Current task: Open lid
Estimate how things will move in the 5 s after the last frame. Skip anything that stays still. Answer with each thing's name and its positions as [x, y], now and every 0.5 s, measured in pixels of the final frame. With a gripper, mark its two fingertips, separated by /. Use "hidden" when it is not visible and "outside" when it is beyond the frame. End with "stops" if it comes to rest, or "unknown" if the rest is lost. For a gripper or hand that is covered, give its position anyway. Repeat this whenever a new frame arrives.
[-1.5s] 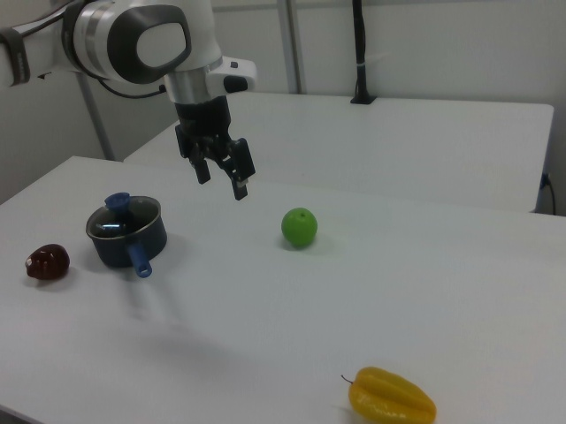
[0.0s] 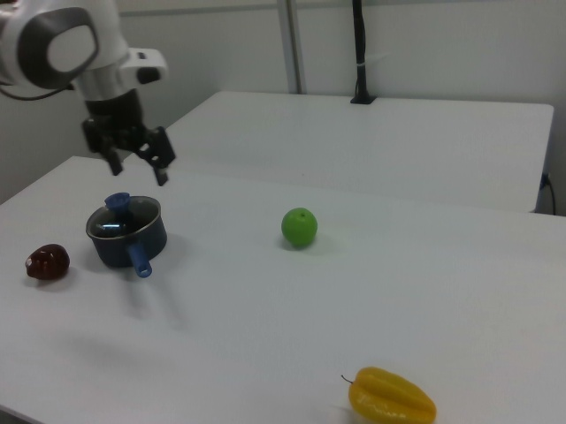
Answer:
gripper: [164, 183]/[123, 174] [124, 187]/[78, 181] [116, 186]/[71, 182] [113, 190]/[71, 189] [120, 199]/[82, 201] [126, 192]/[91, 195] [135, 199]/[102, 202] [128, 199]/[97, 202] stops

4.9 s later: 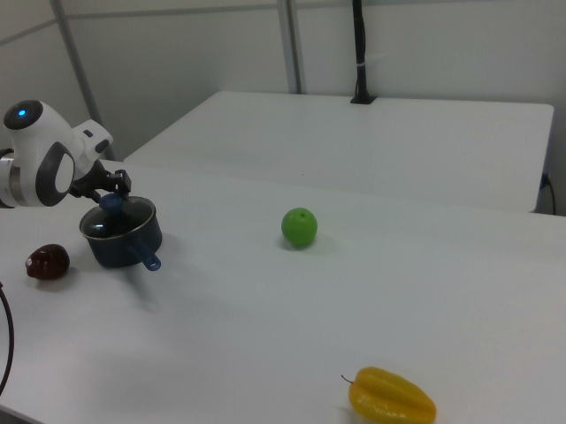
glass lid with blue knob: [118, 216] [116, 213] [117, 209] [138, 204] [158, 199] [191, 218] [225, 241] [244, 257] [246, 267] stops
gripper: [125, 197]/[100, 200] [124, 196]/[99, 199] [123, 190]/[98, 192] [127, 186]/[102, 188] [163, 180]/[139, 181] [218, 190]/[195, 188] [247, 224]/[223, 220] [255, 242]/[231, 239] [259, 250]/[235, 246] [264, 250]/[234, 245] [257, 221]/[221, 213]

